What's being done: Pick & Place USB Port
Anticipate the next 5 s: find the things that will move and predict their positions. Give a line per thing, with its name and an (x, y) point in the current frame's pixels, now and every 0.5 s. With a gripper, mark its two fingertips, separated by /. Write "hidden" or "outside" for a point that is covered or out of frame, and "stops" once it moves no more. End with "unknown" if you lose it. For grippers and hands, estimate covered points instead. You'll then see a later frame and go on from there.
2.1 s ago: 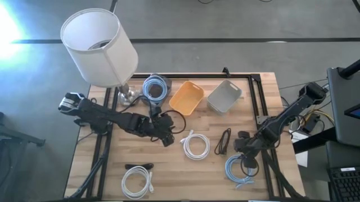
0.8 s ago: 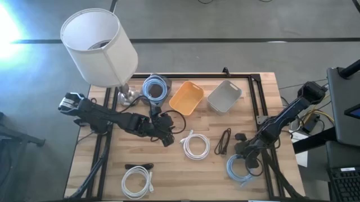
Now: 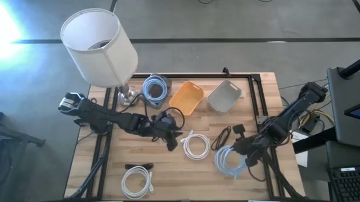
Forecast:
coiled blue cable: (230, 161) (216, 136) (209, 132) (203, 129) (203, 128) (203, 127) (202, 126) (200, 124) (197, 122) (185, 109) (170, 98)
robot's left gripper: (181, 128)/(182, 132) (191, 140)/(191, 143) (194, 143)/(194, 147) (194, 141)/(194, 145) (193, 136)/(193, 142) (198, 133)/(197, 143) (199, 130)/(199, 139) (198, 127)/(198, 128) (194, 123)/(194, 124) (184, 110)/(184, 110) (171, 103)/(171, 103)
robot's right gripper: (231, 149)/(231, 148) (223, 128)/(223, 128) (216, 127)/(216, 127) (209, 125)/(209, 125) (212, 121)/(212, 121) (212, 120)/(212, 120) (208, 118)/(208, 118) (206, 121)/(206, 119) (206, 124)/(207, 119) stops

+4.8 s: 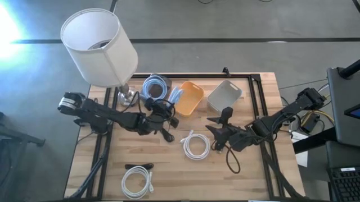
coiled blue cable: (174, 98) (163, 98) (161, 93) (160, 90) (158, 89) (157, 89) (156, 91) stops
robot's left gripper: (173, 101)/(173, 102) (162, 102)/(162, 102) (160, 95)/(160, 95) (159, 91)/(159, 91) (158, 89)/(158, 90) (157, 92)/(158, 92) (155, 94)/(157, 95) (152, 92)/(156, 94) (148, 92)/(154, 95) (147, 96)/(152, 99) (153, 109)/(156, 113)
robot's right gripper: (206, 125)/(207, 119) (206, 125)/(207, 119) (206, 126)/(207, 120) (206, 127)/(207, 122) (207, 127)/(207, 122) (207, 128)/(207, 122) (207, 127)/(207, 122) (207, 127)/(207, 122) (207, 127)/(207, 122) (206, 129)/(207, 123) (203, 138)/(204, 131)

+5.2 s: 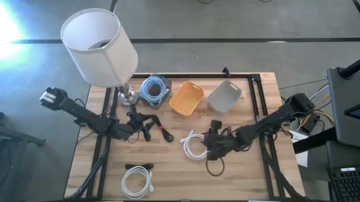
coiled white cable: (196, 146) (196, 145) (197, 145) (192, 139) (187, 121) (186, 105) (184, 96) (185, 93) (186, 93) (187, 97) (187, 97)
robot's left gripper: (154, 115)/(157, 119) (155, 116)/(158, 120) (155, 116)/(158, 120) (155, 116)/(158, 120) (155, 116)/(158, 119) (155, 116)/(158, 119) (155, 116)/(158, 119) (155, 116)/(158, 120) (155, 116)/(158, 120) (159, 122)/(161, 127) (162, 143)/(162, 148)
robot's right gripper: (201, 141)/(202, 134) (200, 139)/(201, 133) (200, 135)/(201, 132) (194, 133)/(194, 132) (188, 113)/(188, 112) (190, 87)/(190, 87) (187, 86)/(187, 86) (187, 87)/(188, 85) (188, 89)/(190, 84) (186, 96)/(188, 90) (183, 110)/(184, 103)

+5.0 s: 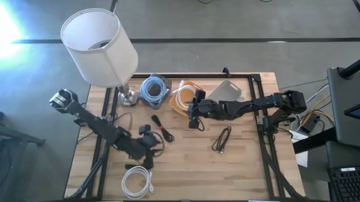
coiled white cable: (137, 182) (137, 182) (137, 182) (138, 183) (139, 182) (150, 173) (163, 164) (169, 158) (171, 149) (172, 137) (174, 133)
tightly bundled black cable: (139, 167) (139, 167) (139, 167) (139, 167) (140, 167) (141, 163) (142, 159) hidden hidden (143, 158) (143, 158)
robot's left gripper: (162, 143)/(162, 148) (146, 167)/(148, 172) (124, 177)/(128, 180) (125, 175)/(128, 178) (128, 174)/(130, 176) (141, 165)/(141, 165) (157, 154)/(157, 154) (163, 144)/(163, 144) (164, 137)/(164, 137) (164, 129)/(165, 129) (165, 123)/(166, 124)
robot's right gripper: (183, 110)/(184, 103) (183, 112)/(185, 106) (183, 112)/(185, 106) (183, 112)/(185, 106) (183, 112)/(185, 106) (183, 112)/(185, 106) (182, 118)/(183, 111) (182, 129)/(181, 122) (182, 131)/(181, 125) (179, 131)/(178, 124) (178, 131)/(178, 124)

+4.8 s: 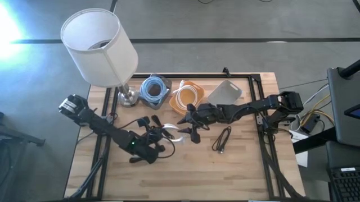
coiled white cable: (172, 134) (176, 131) (175, 128) (176, 124) (183, 114) (188, 102) (187, 101) (186, 100) stops
robot's right gripper: (178, 131)/(178, 124) (178, 131)/(177, 124) (181, 123)/(181, 122) (182, 121)/(182, 121) (189, 109)/(189, 109) (192, 97)/(192, 97) (192, 98)/(192, 98) (190, 100)/(190, 100) (188, 98)/(188, 96) (188, 93)/(187, 88) (188, 98)/(187, 91)

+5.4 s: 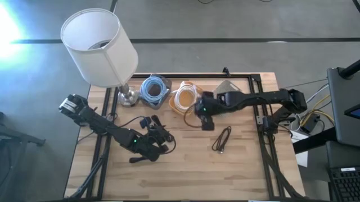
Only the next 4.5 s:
looped black USB cable: (222, 140) (222, 140) (220, 141) (218, 142) (218, 135) (218, 123) (218, 110) (219, 106) (220, 102) (220, 98)
robot's right gripper: (199, 117)/(199, 109) (222, 138)/(220, 131) (224, 137)/(222, 131) (220, 138)/(217, 133) (220, 136)/(220, 136) (222, 129)/(222, 129) (227, 104)/(227, 104) (229, 92)/(229, 92) stops

